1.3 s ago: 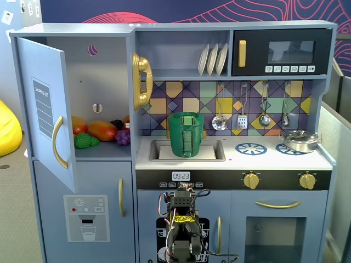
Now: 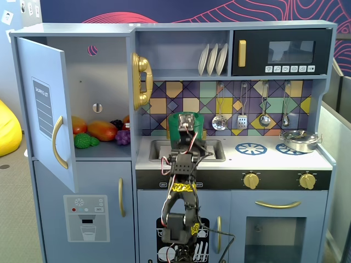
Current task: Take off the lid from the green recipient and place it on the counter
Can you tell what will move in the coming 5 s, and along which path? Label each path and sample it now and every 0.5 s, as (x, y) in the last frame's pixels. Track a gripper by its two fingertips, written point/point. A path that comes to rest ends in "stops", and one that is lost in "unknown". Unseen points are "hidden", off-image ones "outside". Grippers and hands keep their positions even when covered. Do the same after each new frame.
green round lid: (186, 119) (186, 119) (186, 119) (186, 118) (202, 110) (238, 114) (252, 135) (251, 147) (251, 152) stops
black robot gripper: (180, 137)/(196, 138) (179, 124)/(198, 125) (181, 120)/(196, 121) (182, 118)/(193, 118) (196, 111)/(206, 111) (229, 116)/(238, 116) (245, 137)/(255, 137) (245, 147)/(255, 148) (229, 161)/(237, 162) (201, 179)/(207, 179) (184, 189)/(189, 189)

